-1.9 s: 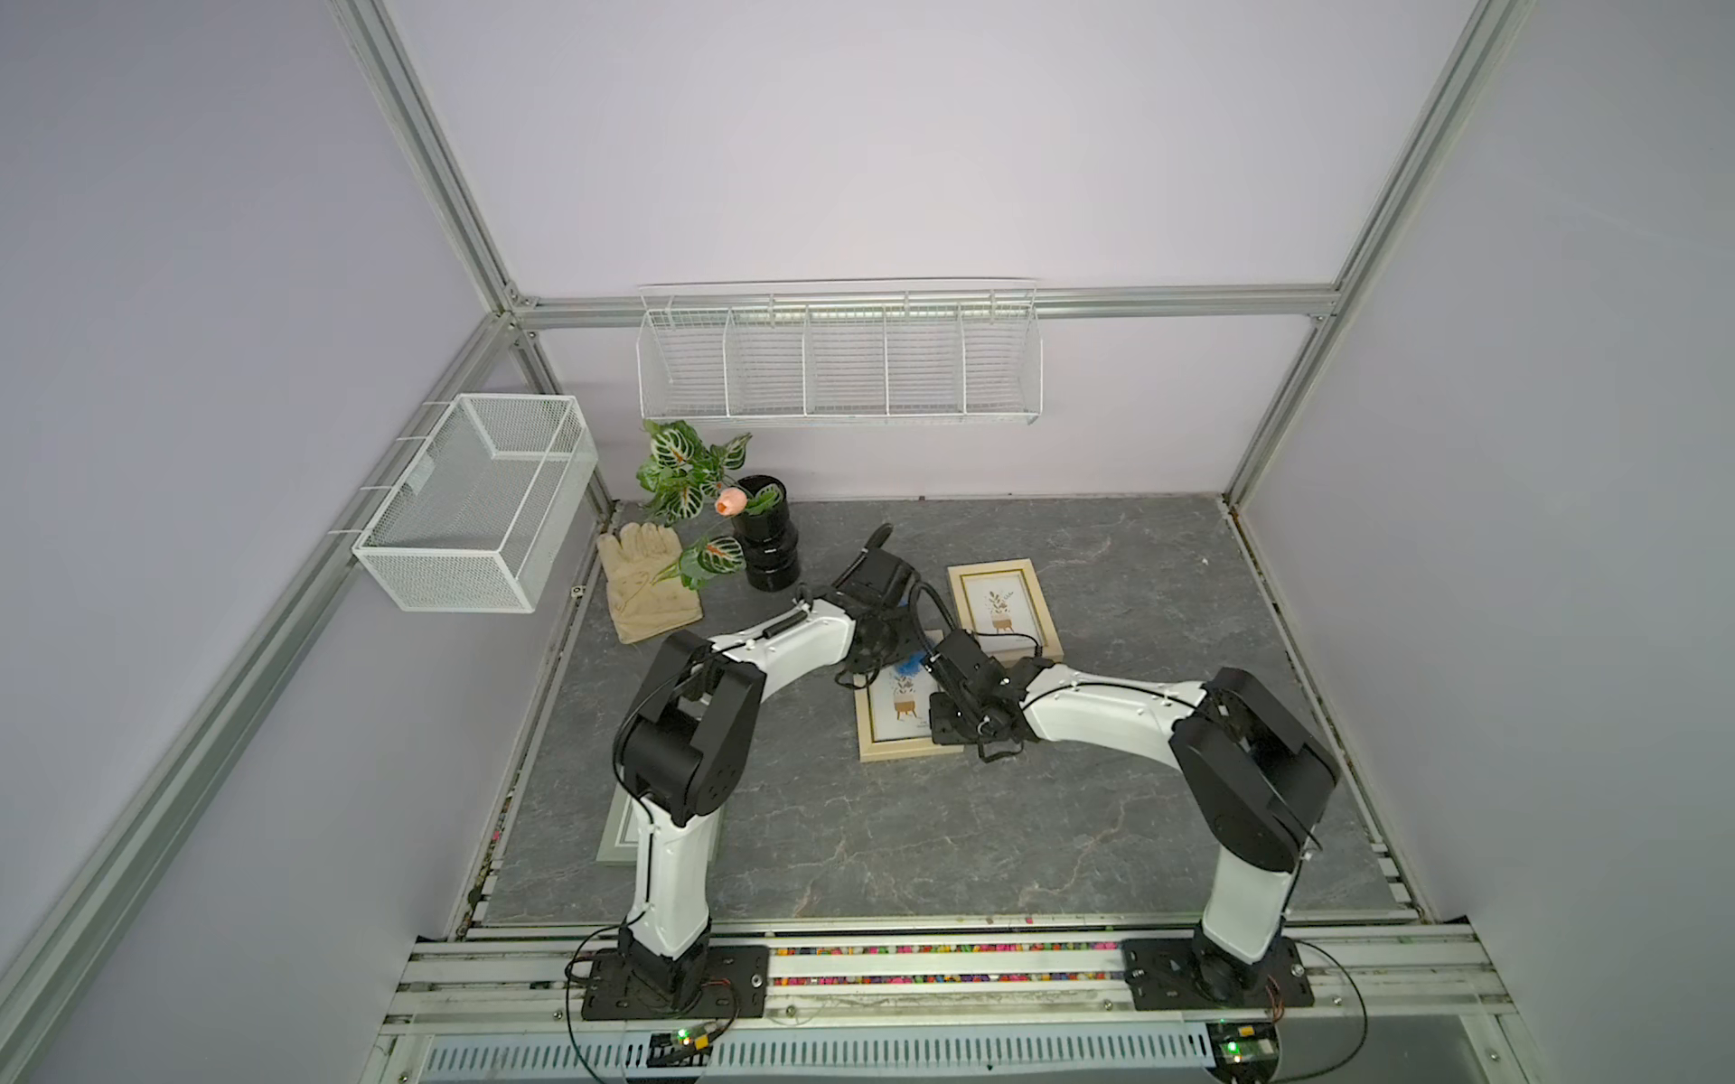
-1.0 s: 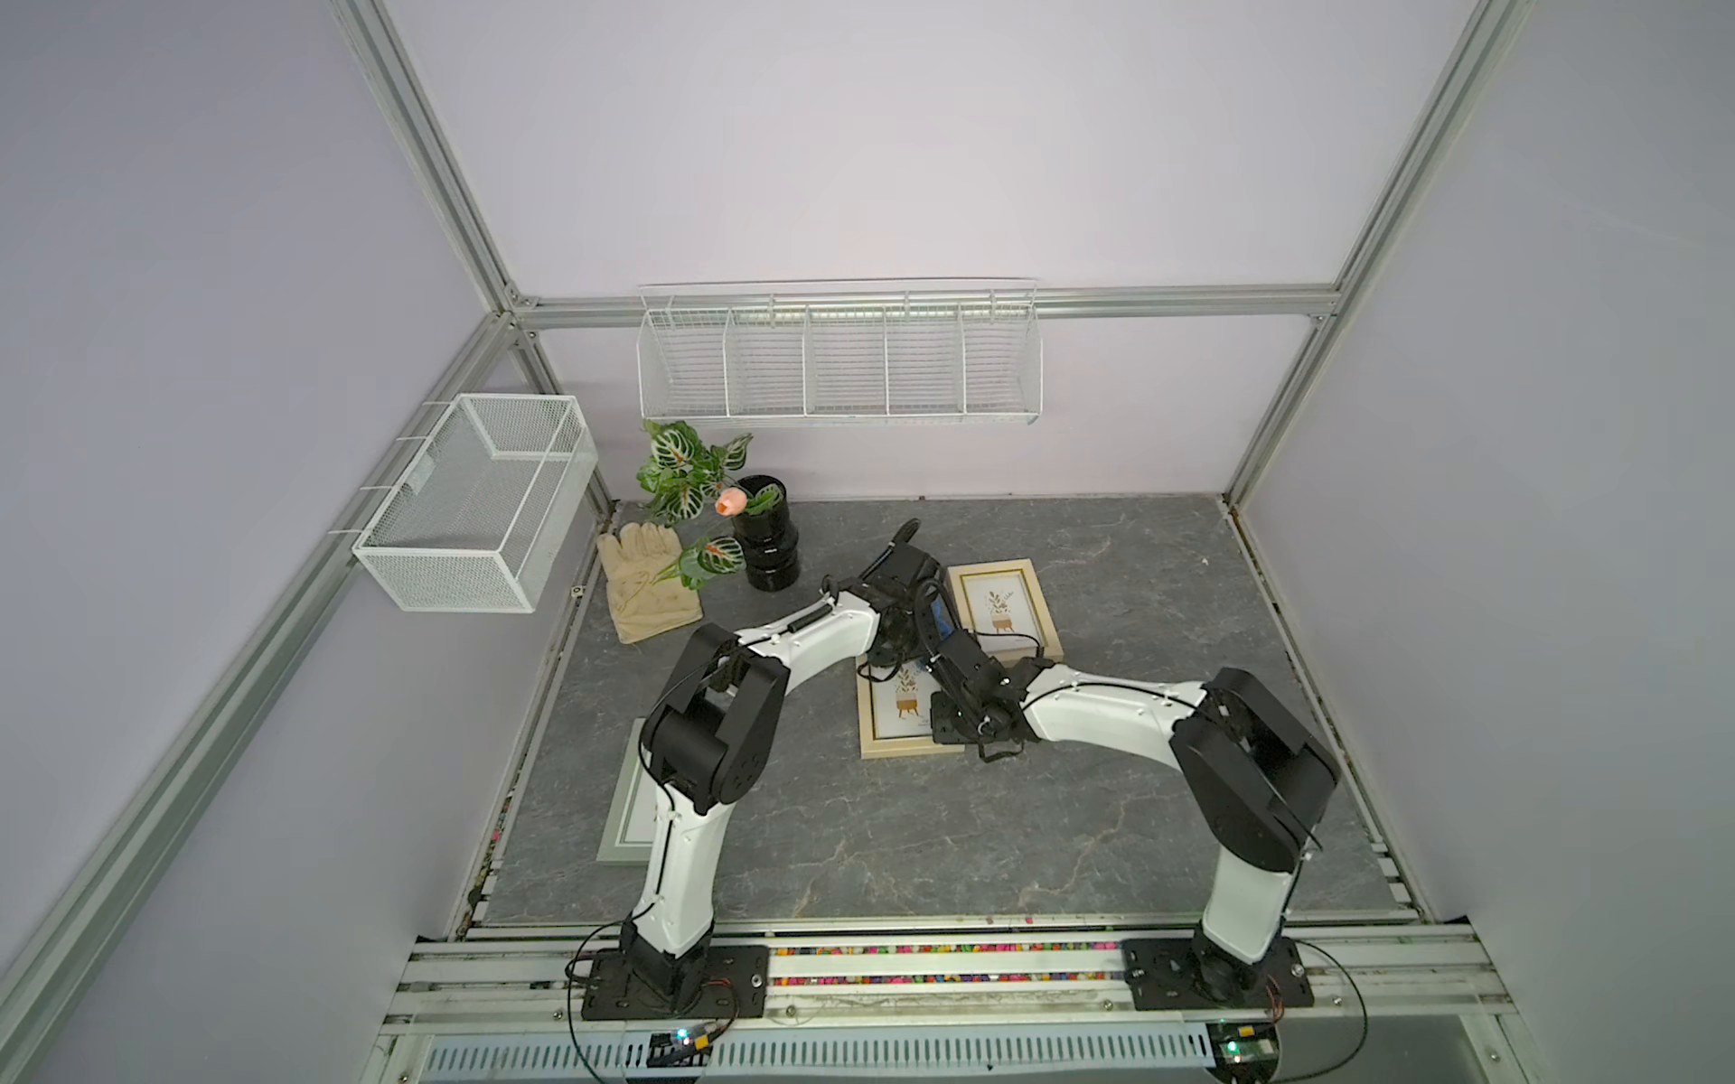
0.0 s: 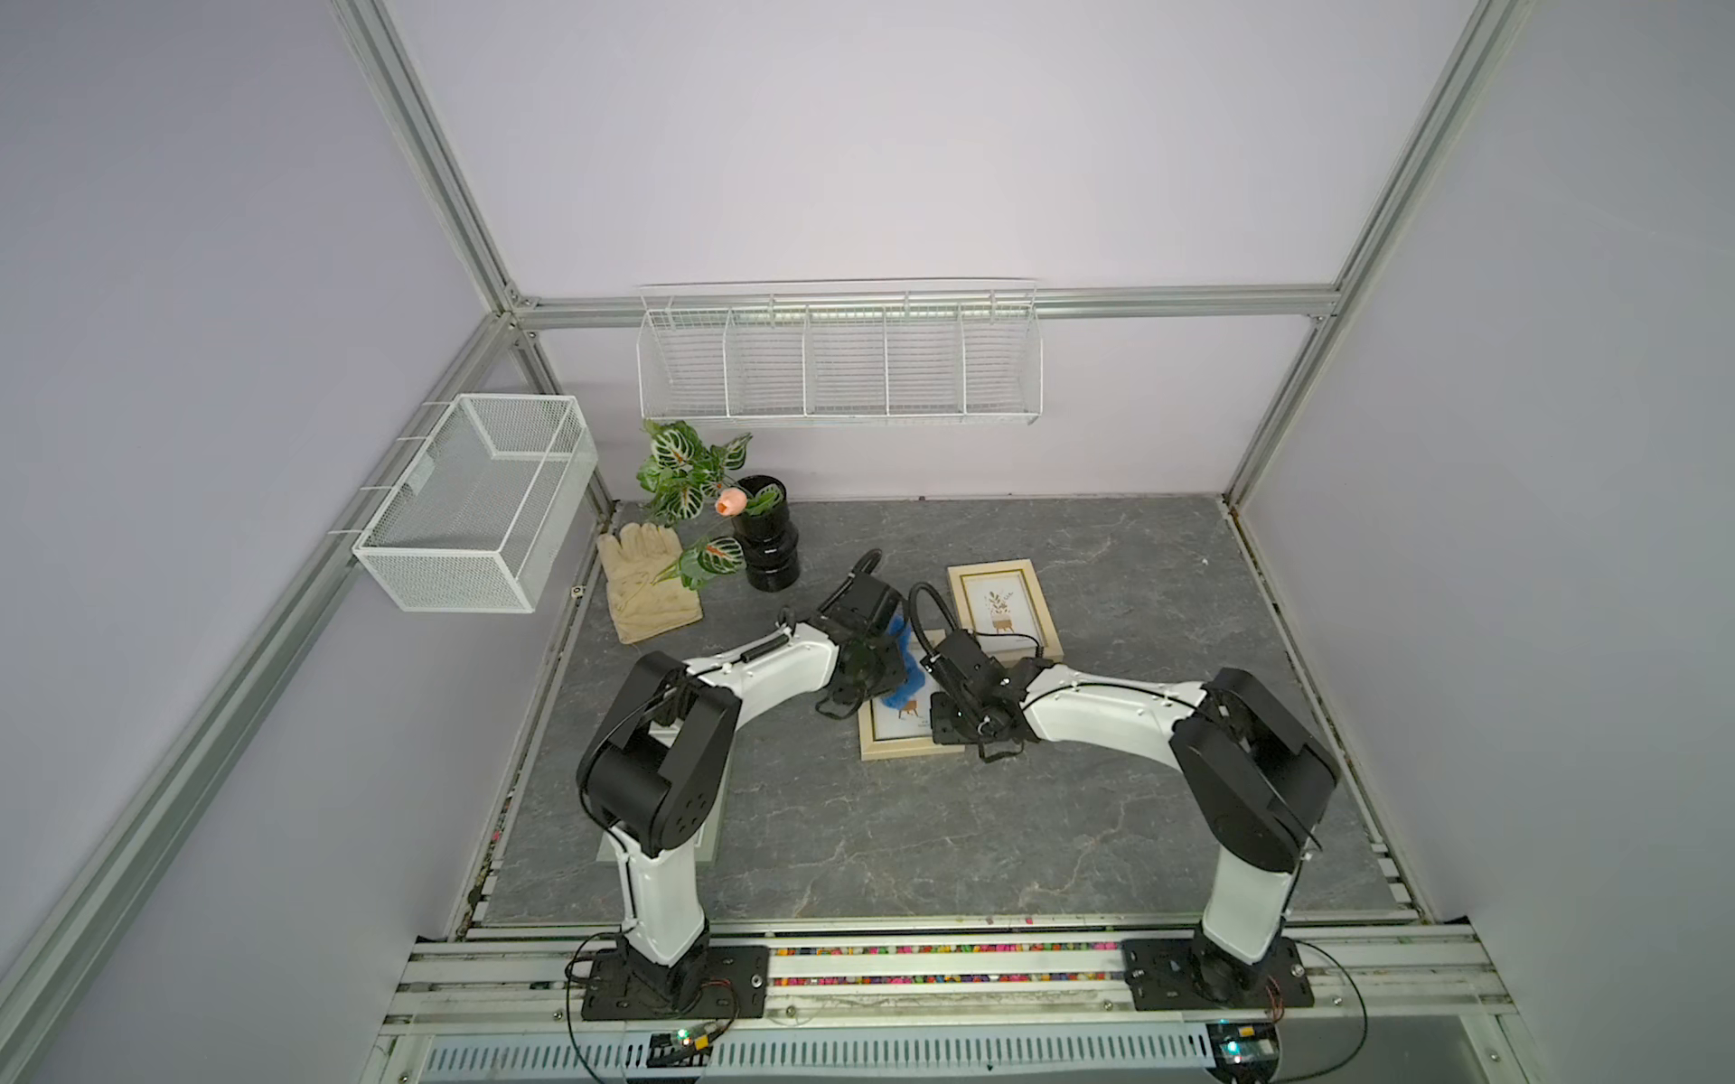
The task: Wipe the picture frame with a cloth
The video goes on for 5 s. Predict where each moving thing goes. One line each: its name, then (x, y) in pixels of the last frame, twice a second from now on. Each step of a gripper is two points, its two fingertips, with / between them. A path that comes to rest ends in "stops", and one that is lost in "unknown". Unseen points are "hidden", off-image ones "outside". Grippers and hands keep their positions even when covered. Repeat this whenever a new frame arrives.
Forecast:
blue cloth: (897, 664) (904, 718) (915, 716) (893, 717) (883, 722) (878, 715) (911, 648) (884, 634) (903, 637) (922, 640) (889, 680)
robot's left gripper: (884, 684)/(890, 682) (882, 744)/(887, 742) (892, 742)/(897, 739) (904, 740)/(909, 738) (880, 747)/(886, 746) (860, 737)/(866, 736) (897, 659)/(902, 658) (872, 650)/(877, 649) (883, 654)/(888, 652) (900, 656)/(905, 655) (869, 699)/(875, 699)

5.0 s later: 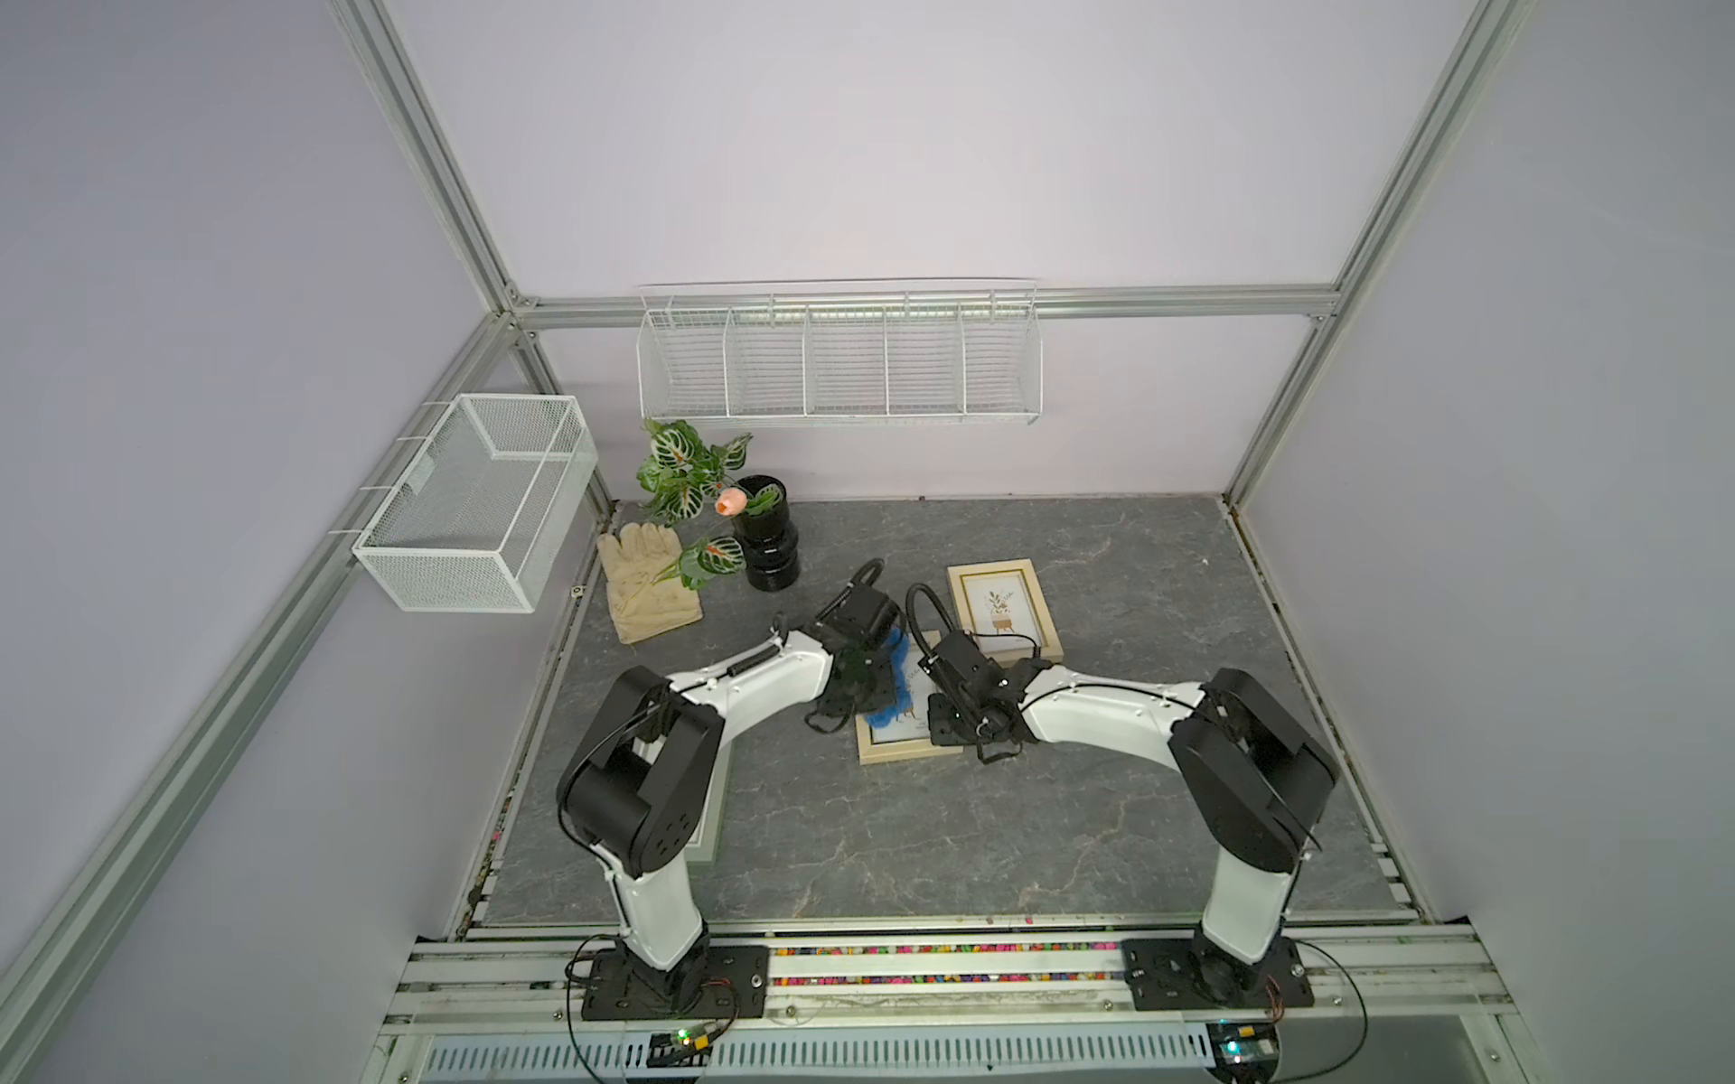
blue cloth: (889, 680) (916, 715) (900, 718) (897, 710) (894, 701) (896, 679) (906, 650) (914, 642) (896, 669) (904, 706) (887, 715)
robot's left gripper: (869, 699)/(875, 698) (908, 739)/(914, 738) (884, 744)/(890, 742) (866, 747)/(872, 745) (875, 740)/(881, 738) (901, 688)/(907, 686) (869, 666)/(875, 665) (898, 662)/(903, 660) (884, 672)/(890, 670) (873, 742)/(879, 740) (863, 741)/(868, 739)

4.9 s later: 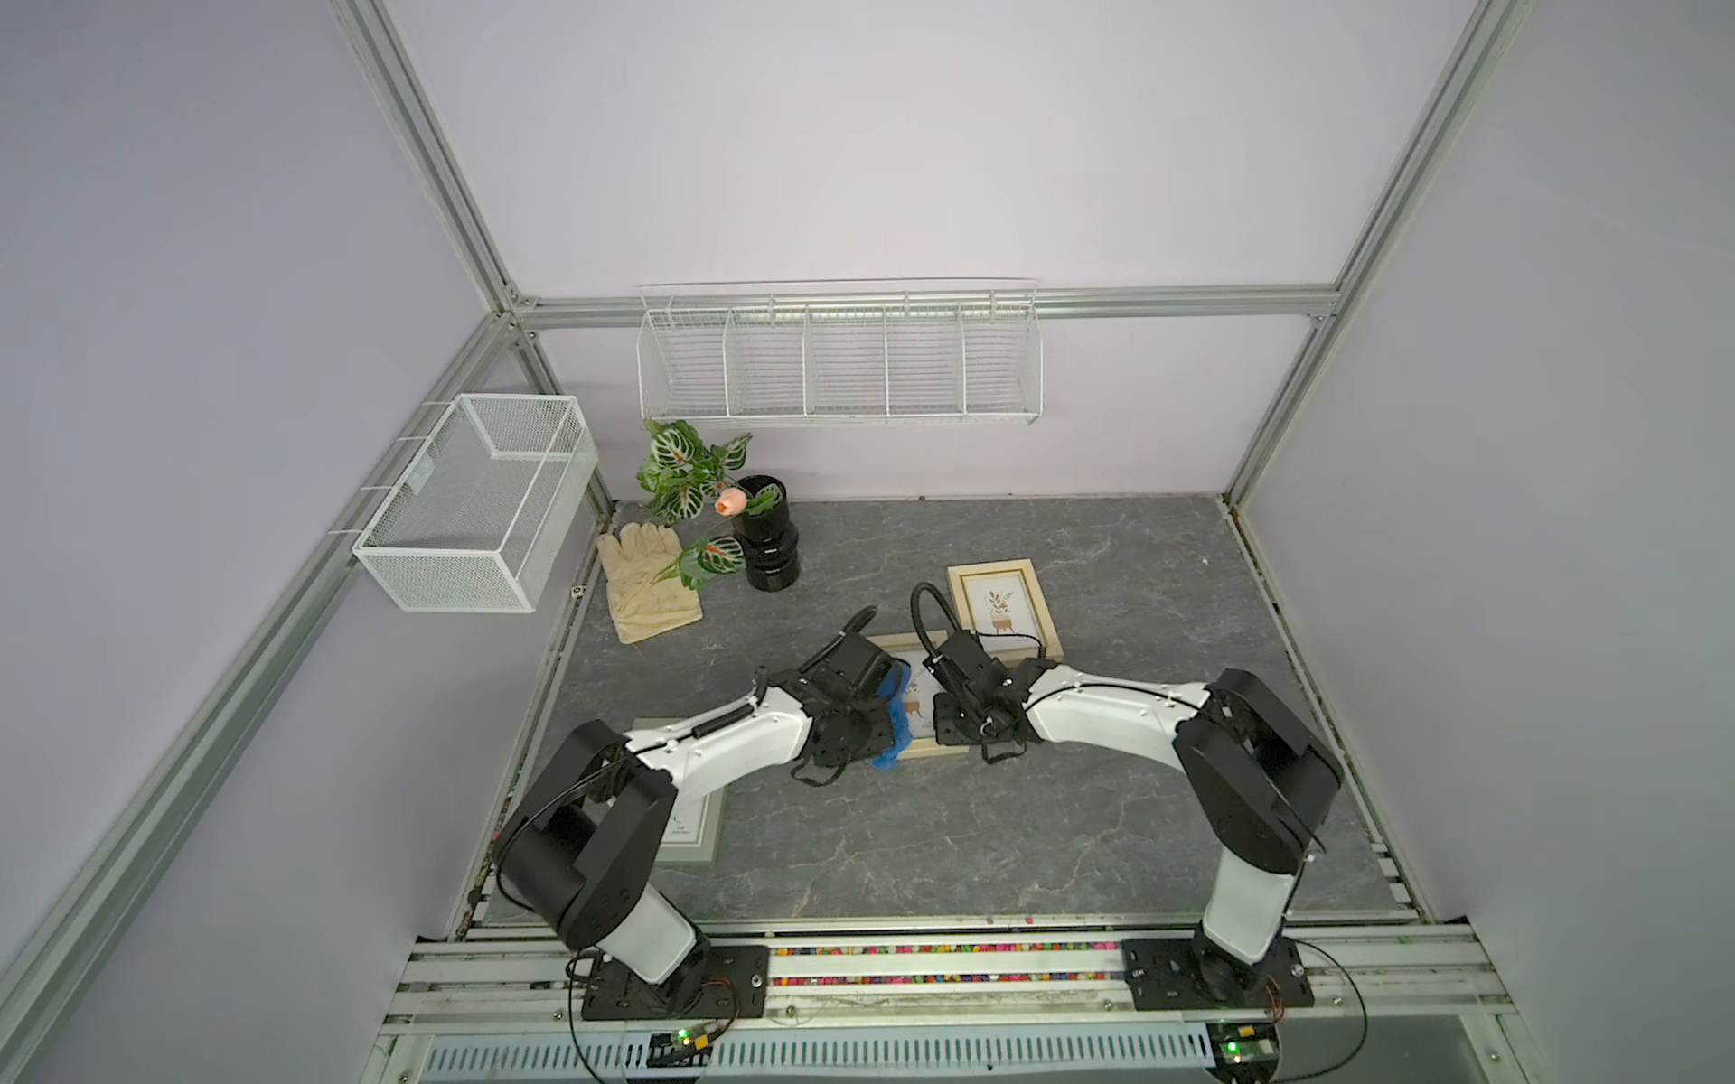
blue cloth: (886, 715) (892, 715) (851, 726) (852, 695) (859, 672) (897, 676) (937, 686) (956, 689) (976, 705) (984, 709) (991, 714)
light wooden picture frame: (914, 696) (916, 694) (916, 691) (897, 634) stops
robot's left gripper: (870, 742)/(876, 740) (875, 740)/(881, 738) (832, 754)/(838, 752) (847, 720)/(853, 718) (861, 698)/(866, 697) (909, 702)/(913, 703) (952, 713)/(956, 714) (901, 712)/(940, 718) (722, 734)/(775, 712) (695, 753)/(739, 727) (717, 761)/(757, 738)
robot's right gripper: (946, 723)/(960, 723) (953, 723)/(967, 722) (950, 720)/(964, 720) (921, 657)/(940, 659) (923, 657)/(973, 661) (943, 683)/(982, 691) (930, 687)/(951, 691) (955, 691)/(959, 691) (980, 704)/(984, 704) (993, 707)/(997, 707) (993, 711)/(998, 711)

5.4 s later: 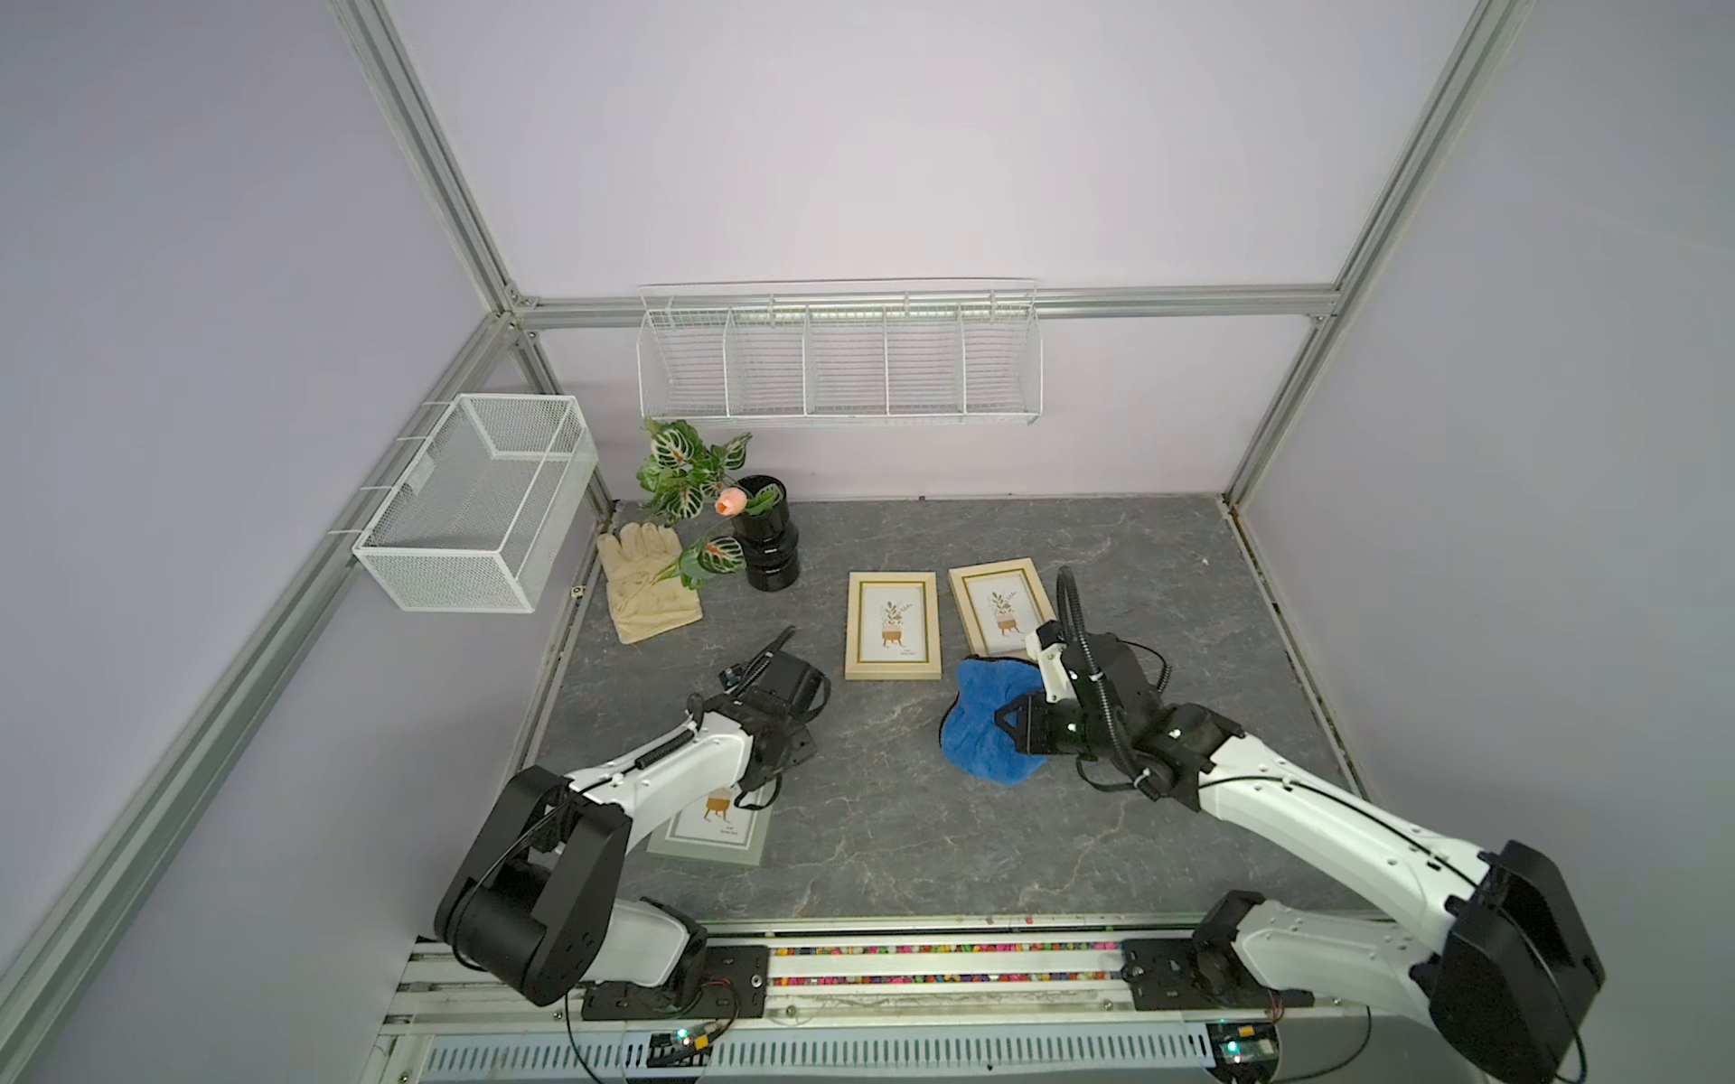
blue cloth: (995, 718) (998, 724) (991, 733) (948, 740) (923, 759) (946, 776) (954, 758) (956, 748) (946, 730) (931, 712) (937, 709)
pale green picture frame: (718, 791) (821, 780) (833, 778) (834, 776) (856, 772) (908, 764) (932, 753) (945, 745) (951, 744) stops
robot's left gripper: (762, 763)/(793, 744) (859, 747)/(888, 728) (820, 734)/(867, 710) (748, 794)/(793, 771) (805, 780)/(830, 772) (865, 774)/(885, 770) (882, 765)/(899, 761) (891, 760)/(907, 756) (897, 763)/(912, 759) stops
robot's right gripper: (995, 717)/(999, 717) (997, 719)/(1002, 719) (994, 726)/(999, 726) (931, 736)/(936, 736) (917, 752)/(923, 751) (961, 766)/(967, 765) (969, 788)/(975, 787) (958, 736)/(964, 736) (931, 724)/(936, 725) (972, 711)/(977, 712) (983, 705)/(989, 705)

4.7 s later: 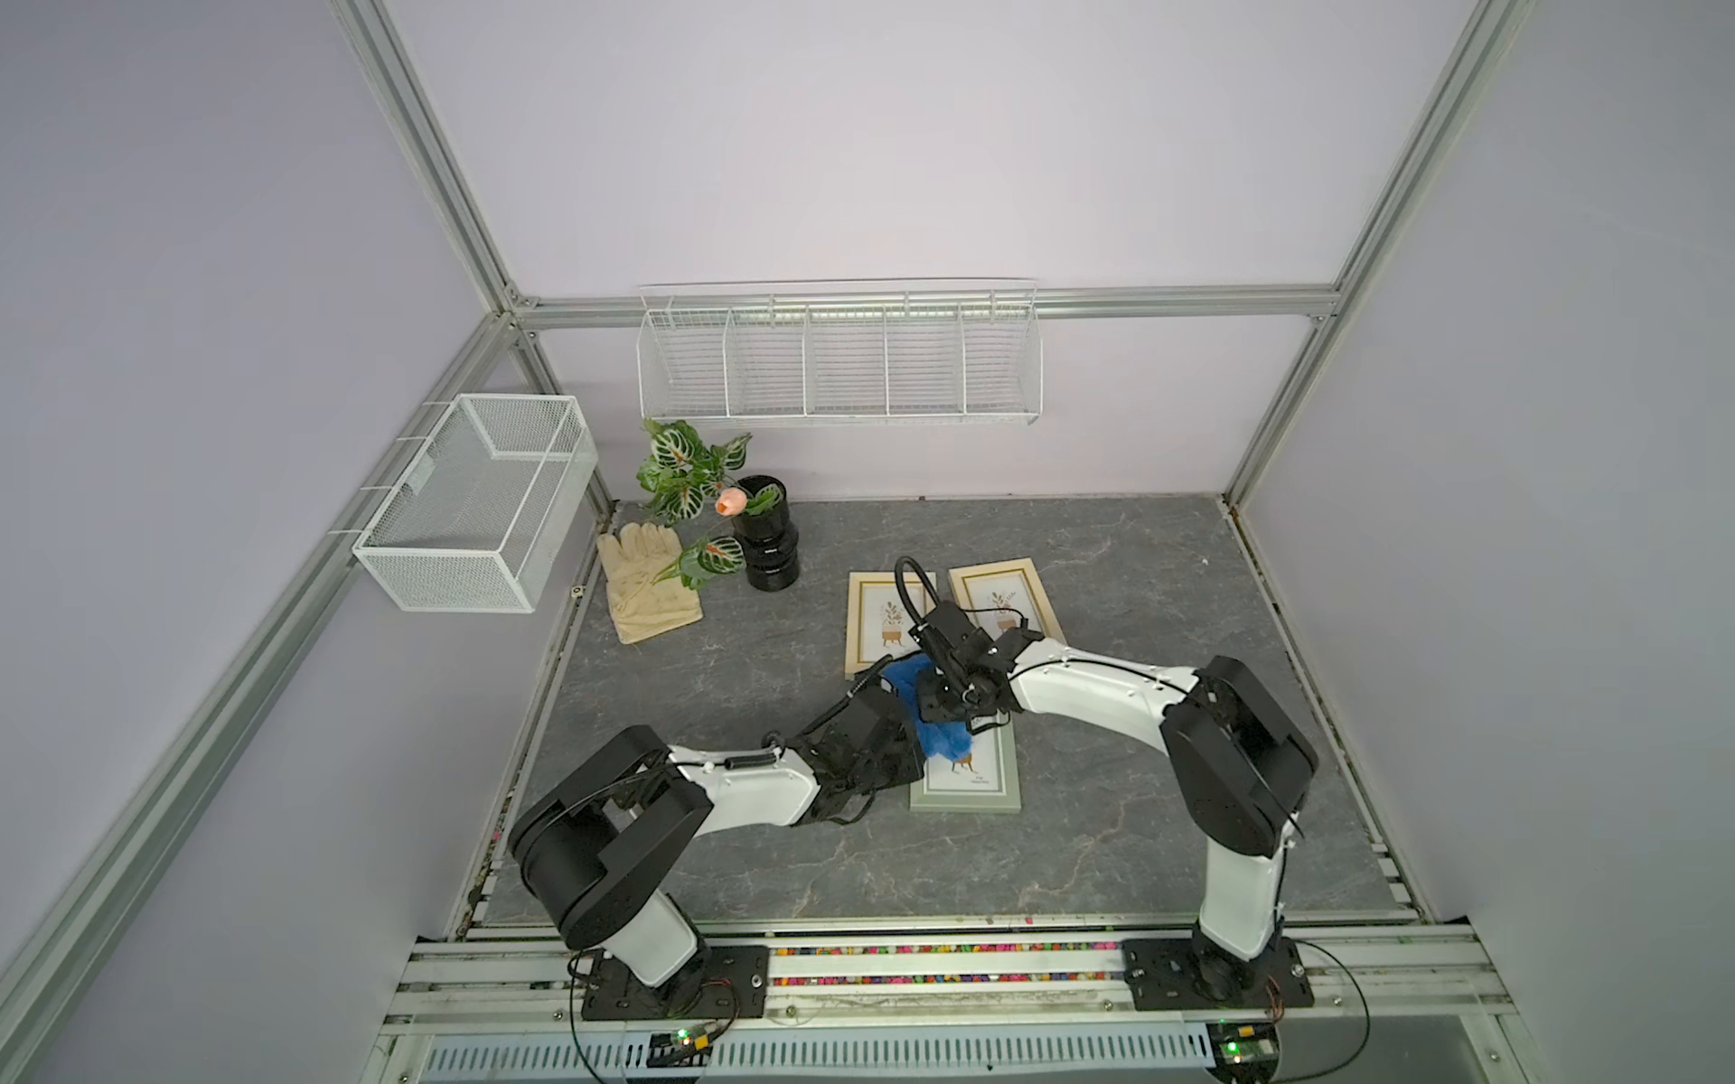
blue cloth: (927, 707) (944, 711) (961, 714) (948, 715) (967, 717) (1014, 733) (1035, 761) (1036, 769) (1024, 750) (1032, 747) (989, 747)
robot's right gripper: (932, 701)/(937, 701) (983, 703)/(988, 704) (991, 710)/(996, 710) (965, 712)/(970, 712) (959, 712)/(964, 712) (1014, 729)/(1020, 729) (1019, 765)/(1024, 765) (1034, 773)/(1039, 773) (1020, 740)/(1026, 740) (1033, 744)/(1038, 744) (978, 746)/(984, 747)

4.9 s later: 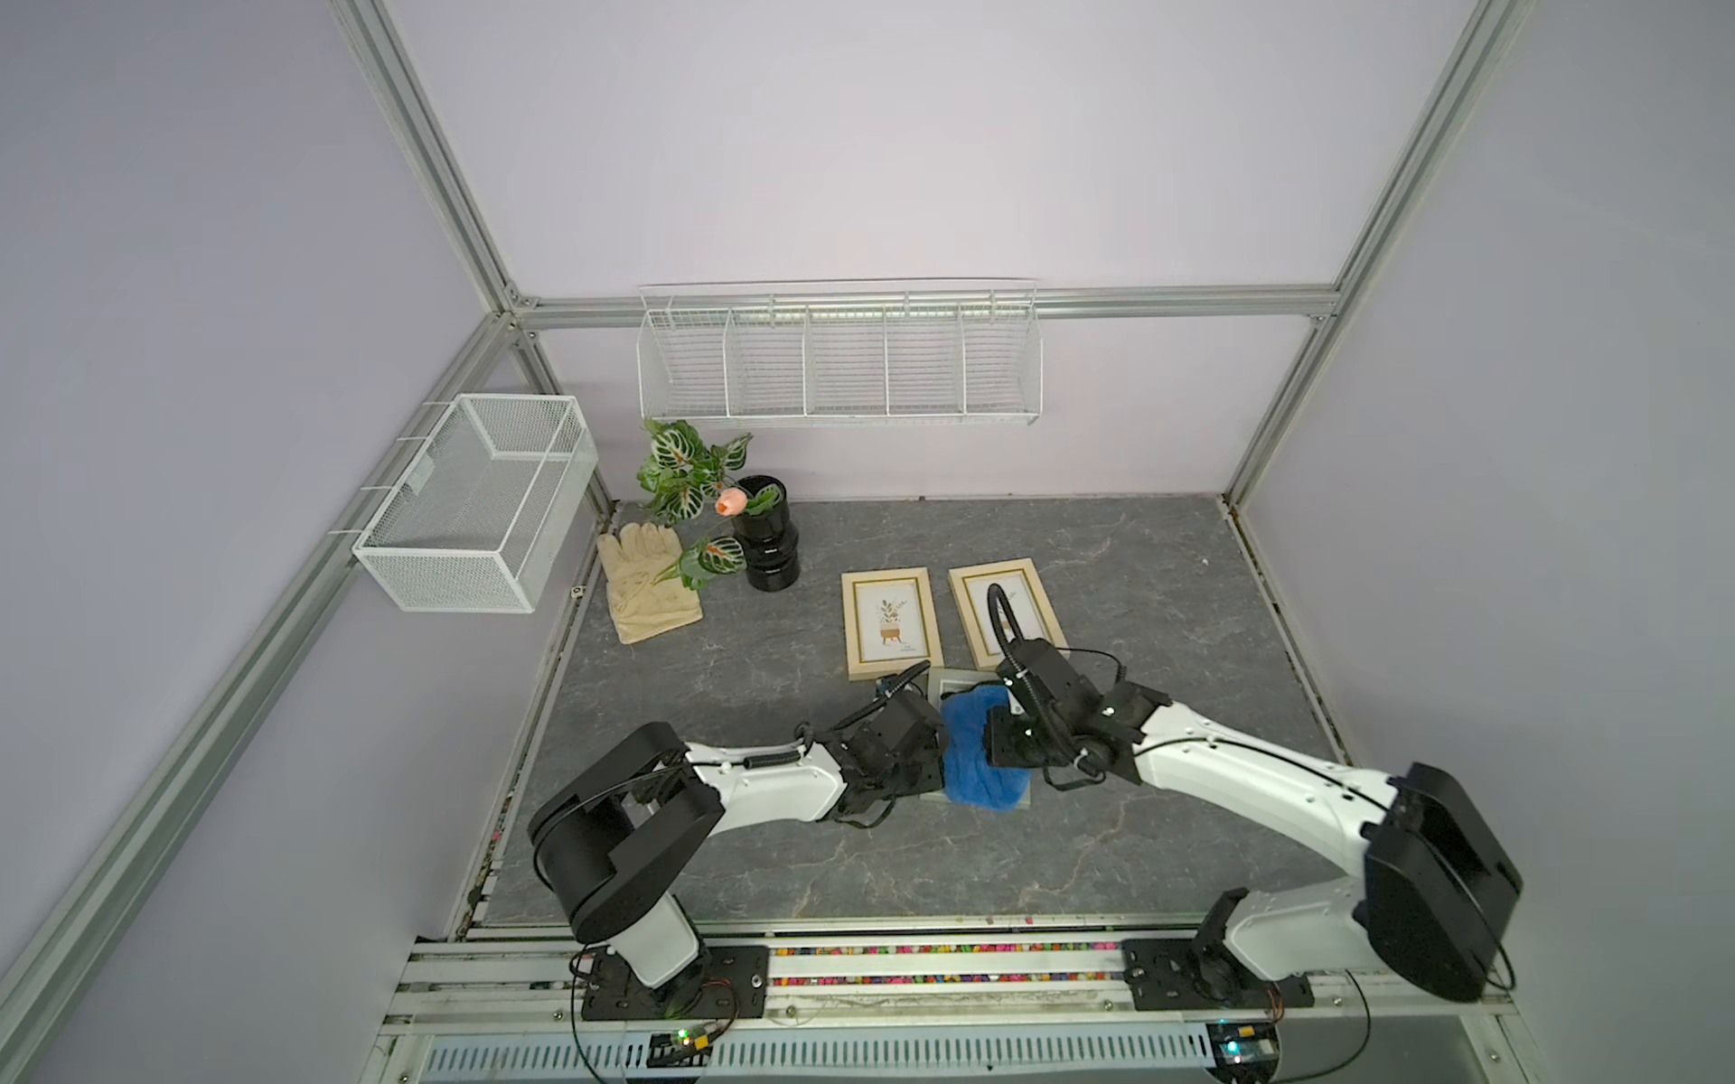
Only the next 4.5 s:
blue cloth: (984, 745) (1019, 756) (992, 760) (1021, 758) (1018, 764) (1024, 762) (1030, 760) (1026, 753) (1011, 741) (1000, 732)
robot's right gripper: (985, 740)/(990, 741) (1027, 748)/(1033, 749) (993, 763)/(998, 763) (1008, 747)/(1014, 747) (1034, 753)/(1039, 753) (1018, 757)/(1024, 757) (995, 743)/(1001, 743) (1018, 738)/(1023, 738) (1048, 746)/(1054, 746) (1022, 717)/(1028, 717)

